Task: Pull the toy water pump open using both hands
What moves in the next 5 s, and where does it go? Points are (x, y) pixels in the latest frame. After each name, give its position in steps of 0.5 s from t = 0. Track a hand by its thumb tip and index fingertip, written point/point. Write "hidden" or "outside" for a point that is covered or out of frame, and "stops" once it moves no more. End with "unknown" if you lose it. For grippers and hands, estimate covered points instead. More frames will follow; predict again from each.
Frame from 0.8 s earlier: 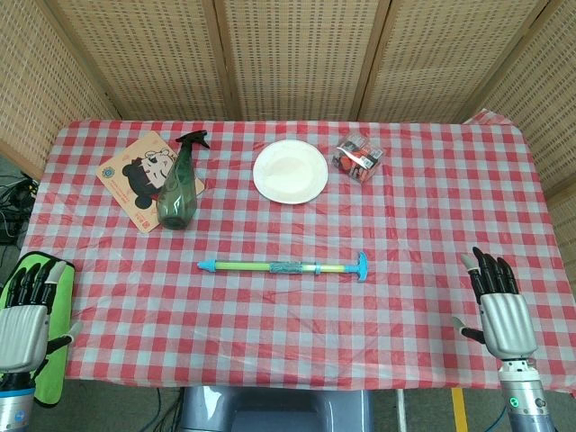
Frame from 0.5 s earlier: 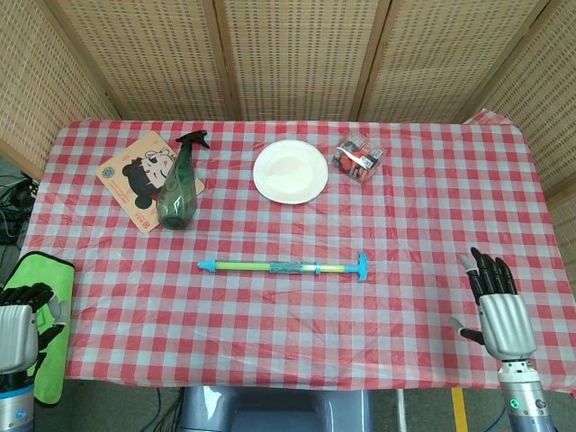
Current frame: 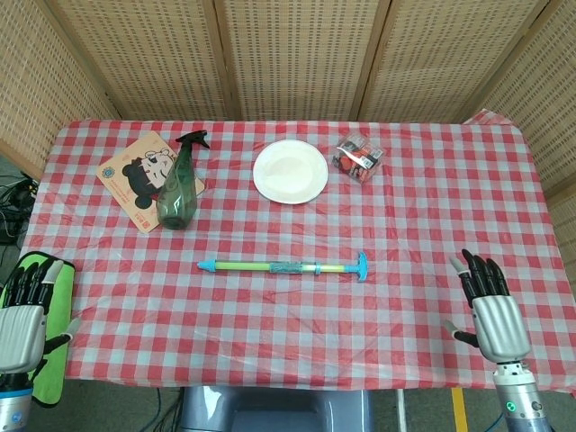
blue and green toy water pump: (285, 267) (285, 267) (285, 267) (285, 267) (285, 267) (285, 268) (285, 271) (280, 250) (275, 233) (274, 228) (275, 226)
left robot hand: (79, 320)/(61, 262) (74, 317)/(52, 257) (71, 312)/(49, 253) (70, 307)/(48, 250) (69, 306)/(49, 249) (70, 305)/(49, 248) (71, 305)/(50, 247) (76, 296)/(58, 234) (95, 256)/(86, 200) (135, 226)/(137, 173) (163, 225)/(160, 185)
right robot hand: (444, 322)/(451, 257) (426, 303)/(423, 250) (391, 292)/(387, 255) (360, 283)/(355, 259) (351, 280)/(346, 259) (348, 278)/(343, 261) (347, 279)/(344, 264) (349, 266)/(346, 247) (347, 248)/(345, 229) (348, 242)/(345, 224) (348, 241)/(346, 222)

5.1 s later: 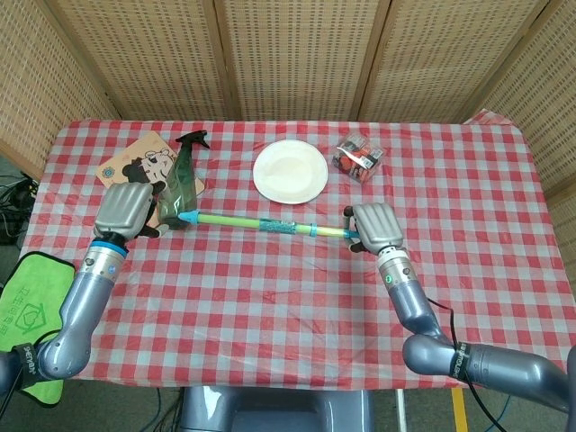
left robot hand: (167, 226)/(163, 190) (184, 224)/(184, 188) (191, 226)/(194, 196) (195, 225)/(200, 198) (191, 230)/(196, 206) (176, 245)/(184, 220) (164, 249)/(169, 224) (152, 251)/(156, 226) stops
right robot hand: (348, 241)/(347, 222) (348, 240)/(347, 222) (348, 240)/(347, 222) (349, 243)/(347, 224) (354, 242)/(351, 223) (364, 239)/(362, 220) (380, 235)/(378, 217) (391, 234)/(389, 215) (399, 233)/(397, 214) (406, 231)/(404, 213) (409, 237)/(407, 218)

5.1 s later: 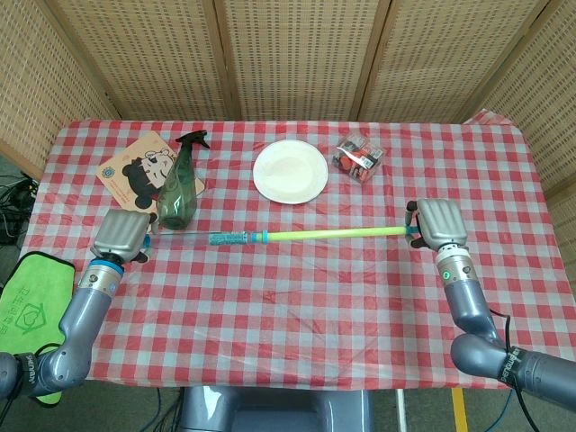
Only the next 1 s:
blue and green toy water pump: (283, 236) (286, 257) (286, 257)
left robot hand: (150, 252)/(155, 229) (151, 264)/(162, 203) (139, 267)/(141, 203)
right robot hand: (409, 238)/(408, 219) (415, 259)/(409, 194) (419, 270)/(418, 206)

